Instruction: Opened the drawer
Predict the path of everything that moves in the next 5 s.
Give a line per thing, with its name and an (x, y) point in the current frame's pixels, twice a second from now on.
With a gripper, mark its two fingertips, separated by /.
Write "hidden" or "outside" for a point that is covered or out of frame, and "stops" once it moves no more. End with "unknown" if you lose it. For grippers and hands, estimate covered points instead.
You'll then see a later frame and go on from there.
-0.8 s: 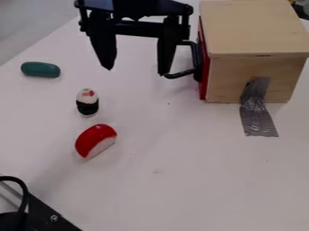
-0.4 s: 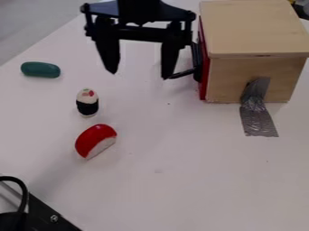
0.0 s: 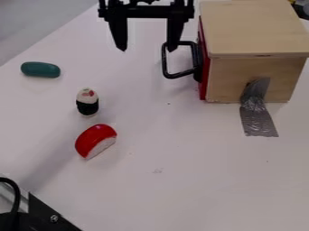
wooden drawer with red front and black handle: (238, 58) (238, 58) (238, 58) (238, 58) (238, 58) (238, 58) (238, 58) (238, 58) (238, 58) (238, 58) (231, 58)
black robot gripper: (124, 51)/(170, 52) (114, 45)/(156, 44) (124, 54)/(161, 53) (145, 60)/(182, 61) (158, 56)/(193, 57) (158, 48)/(192, 50) (142, 55)/(176, 56) (128, 62)/(161, 63) (132, 64)/(165, 64) (138, 65)/(171, 65) (141, 67)/(164, 67)

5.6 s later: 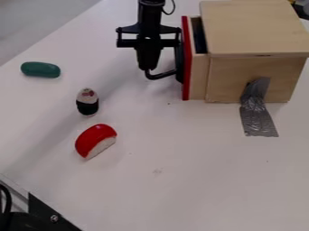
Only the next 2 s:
wooden drawer with red front and black handle: (220, 58) (201, 57) (196, 57) (189, 57) (182, 56)
black robot gripper: (144, 70)/(151, 70) (125, 70)/(133, 69) (121, 69)/(129, 69) (114, 64)/(123, 64) (107, 59)/(117, 59)

